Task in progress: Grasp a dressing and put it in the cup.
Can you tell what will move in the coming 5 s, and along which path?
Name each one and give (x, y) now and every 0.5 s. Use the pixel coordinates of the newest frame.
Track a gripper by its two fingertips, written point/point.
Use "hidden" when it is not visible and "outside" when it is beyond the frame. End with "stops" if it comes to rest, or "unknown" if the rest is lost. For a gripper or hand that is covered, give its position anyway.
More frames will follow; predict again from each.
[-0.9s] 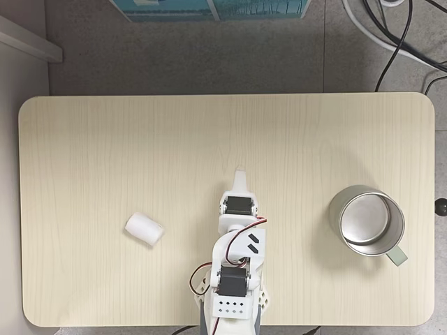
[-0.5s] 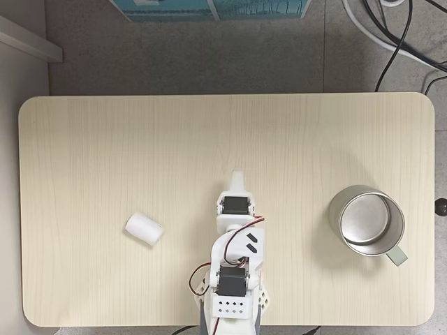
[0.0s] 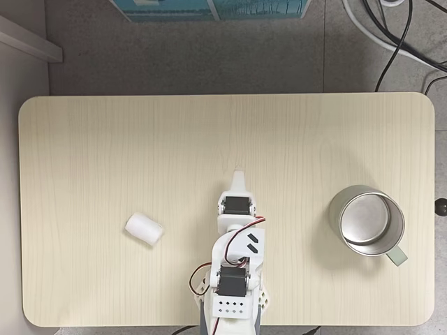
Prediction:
white dressing roll: (144, 229) (144, 229) (144, 229) hidden (144, 229) (144, 229) (146, 226) (148, 222) (197, 213) (258, 204) (319, 194)
white robot gripper: (239, 167)/(238, 170) (225, 169)/(229, 170) (192, 176)/(206, 177) (142, 207)/(162, 199) (123, 228)/(142, 210) (130, 236)/(147, 216) (138, 236)/(153, 216) (140, 232)/(154, 210) (188, 217)/(199, 204) (247, 199)/(254, 197) (306, 181)/(310, 190)

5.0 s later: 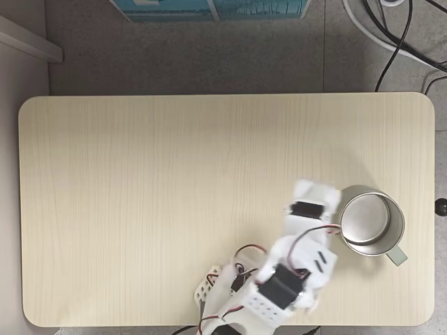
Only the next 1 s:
white dressing roll: (319, 194) (337, 207) (354, 219)
white robot gripper: (306, 181)/(310, 190) (350, 192)/(339, 204) (395, 202)/(369, 217)

